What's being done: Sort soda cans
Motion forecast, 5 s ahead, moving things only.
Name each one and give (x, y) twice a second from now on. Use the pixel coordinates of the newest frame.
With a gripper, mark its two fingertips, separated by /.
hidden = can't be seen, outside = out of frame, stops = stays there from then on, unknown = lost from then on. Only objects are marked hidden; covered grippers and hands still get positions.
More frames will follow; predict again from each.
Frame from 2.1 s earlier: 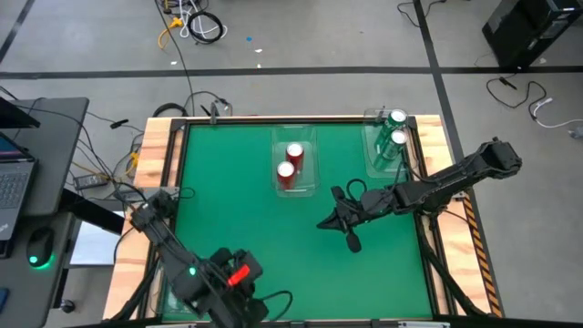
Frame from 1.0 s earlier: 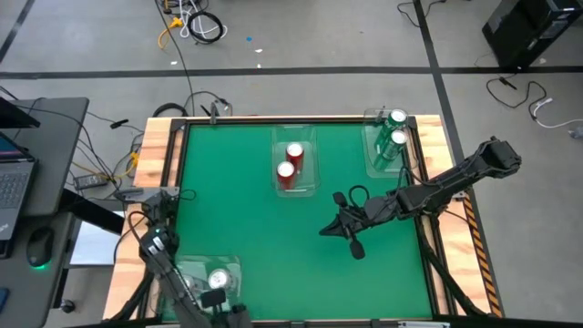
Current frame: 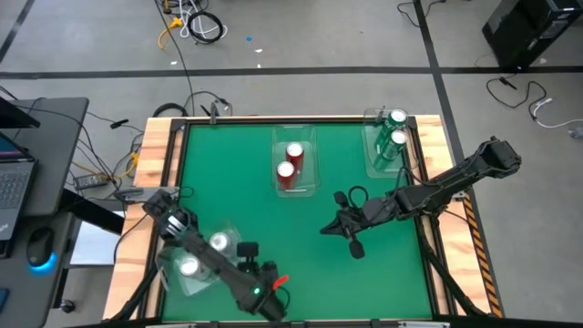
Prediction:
clear plastic tray with silver cans: (200, 260) (199, 250) (197, 241) (197, 237) (197, 237) (197, 237) (197, 236) (201, 227) (210, 205) (215, 183) (215, 166)
silver soda can: (223, 245) (218, 234) (213, 222) (210, 218) (210, 218) (210, 218) (210, 217) (211, 208) (213, 188) (214, 167) (213, 151)
silver soda can: (194, 268) (195, 260) (196, 252) (197, 249) (197, 249) (197, 249) (197, 248) (201, 239) (208, 219) (213, 196) (216, 178)
robot's left gripper: (247, 268)/(247, 268) (253, 233)/(253, 233) (249, 199)/(249, 199) (252, 185)/(252, 185) (222, 249)/(222, 249) (193, 301)/(193, 301) (190, 296)/(190, 296) (197, 271)/(197, 271) (206, 247)/(206, 247) (217, 223)/(217, 223) (223, 202)/(223, 202)
robot's right gripper: (321, 233)/(321, 233) (320, 228)/(320, 228) (317, 212)/(317, 212) (316, 201)/(316, 201) stops

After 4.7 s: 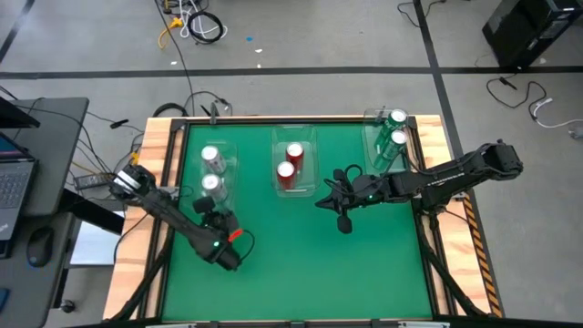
clear plastic tray with silver cans: (216, 175) (215, 159) (210, 151) (210, 151) (210, 151) (210, 151) (215, 151) (227, 152) (237, 152) stops
silver soda can: (214, 159) (212, 145) (210, 134) hidden hidden hidden hidden hidden hidden hidden (237, 134)
silver soda can: (214, 188) (217, 171) (213, 159) (213, 159) (213, 159) (213, 159) (217, 160) (227, 160) (238, 161) stops
robot's left gripper: (218, 214)/(218, 214) (223, 195)/(223, 195) (216, 182)/(216, 182) (225, 176)/(225, 176) (227, 147)/(227, 147) (233, 141)/(233, 141) (230, 144)/(230, 144) (246, 145)/(246, 145) (259, 144)/(259, 144) (272, 143)/(272, 143) (283, 151)/(283, 151)
robot's right gripper: (316, 205)/(316, 205) (315, 195)/(315, 195) (315, 187)/(315, 187) (323, 161)/(323, 161) (318, 163)/(318, 163) (317, 164)/(317, 164) (317, 164)/(317, 164) (317, 164)/(317, 164) (317, 164)/(317, 164) (316, 160)/(316, 160) (319, 195)/(319, 195)

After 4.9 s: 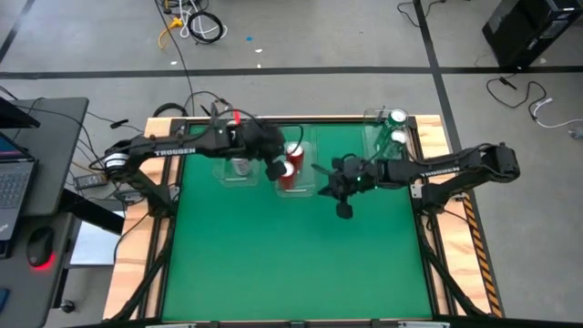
clear plastic tray with red cans: (295, 161) (293, 159) (290, 157) (288, 156) (285, 155) (284, 152) stops
red soda can: (294, 157) (293, 155) (291, 153) (289, 152) (286, 151) (285, 148) (284, 144) stops
red soda can: (286, 176) (284, 173) (283, 171) (281, 169) (279, 167) (277, 165) stops
robot's left gripper: (282, 148)/(282, 148) (282, 153)/(282, 153) (281, 154)/(281, 154) (281, 153)/(281, 153) (281, 155)/(281, 155) (283, 152)/(283, 152) (279, 156)/(280, 156) (278, 161)/(278, 161) stops
robot's right gripper: (319, 193)/(319, 193) (319, 188)/(319, 188) (312, 174)/(312, 174) (309, 159)/(309, 159) (315, 167)/(315, 167) (303, 191)/(303, 191) (299, 175)/(299, 175) (347, 171)/(347, 171) (374, 142)/(374, 142) (373, 145)/(373, 145) (357, 153)/(357, 153)

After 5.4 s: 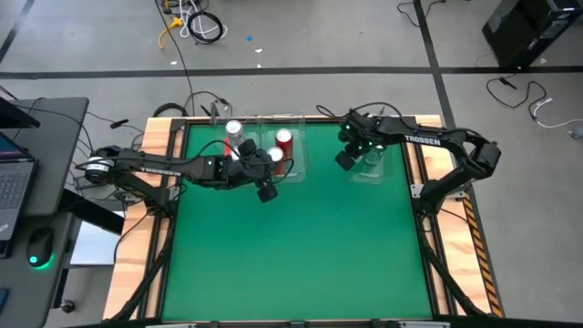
clear plastic tray with green cans: (372, 149) (364, 152) (360, 152) (358, 151) (355, 151) (348, 150) (335, 152) (330, 152) stops
green soda can: hidden (370, 132) (368, 133) hidden (365, 133) (356, 132) (344, 133) (340, 134) (338, 133) stops
green soda can: (375, 150) (368, 154) (365, 153) (365, 153) (362, 153) (354, 151) (343, 151) (339, 151) stops
robot's left gripper: (277, 165)/(277, 165) (277, 165)/(277, 165) (277, 166)/(277, 166) (276, 171)/(276, 171) (274, 169)/(274, 169) (273, 168)/(273, 168) (273, 168)/(273, 168) (274, 170)/(274, 170) (279, 178)/(279, 178) (283, 186)/(283, 186) (282, 191)/(282, 191)
robot's right gripper: (347, 153)/(347, 153) (338, 161)/(338, 161) (340, 153)/(340, 153) (381, 132)/(381, 132) (385, 146)/(385, 146) (367, 145)/(367, 145) (354, 145)/(354, 145) (361, 158)/(361, 158) (352, 167)/(352, 167) (349, 158)/(349, 158) (343, 178)/(343, 178)

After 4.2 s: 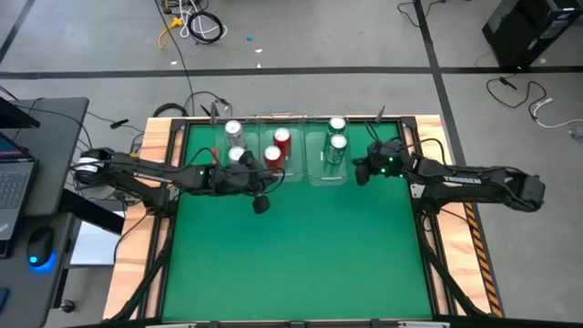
robot's left gripper: (278, 179)/(278, 179) (282, 191)/(282, 191) (282, 188)/(282, 188) (282, 190)/(282, 190) (267, 188)/(267, 188) (239, 185)/(239, 185) (226, 196)/(226, 196) (228, 195)/(228, 195) (229, 190)/(229, 190) stops
robot's right gripper: (352, 161)/(352, 161) (348, 164)/(348, 164) (343, 188)/(343, 188) (356, 195)/(356, 195) (363, 195)/(363, 195) (363, 193)/(363, 193) (362, 189)/(362, 189) (359, 188)/(359, 188) (359, 183)/(359, 183) stops

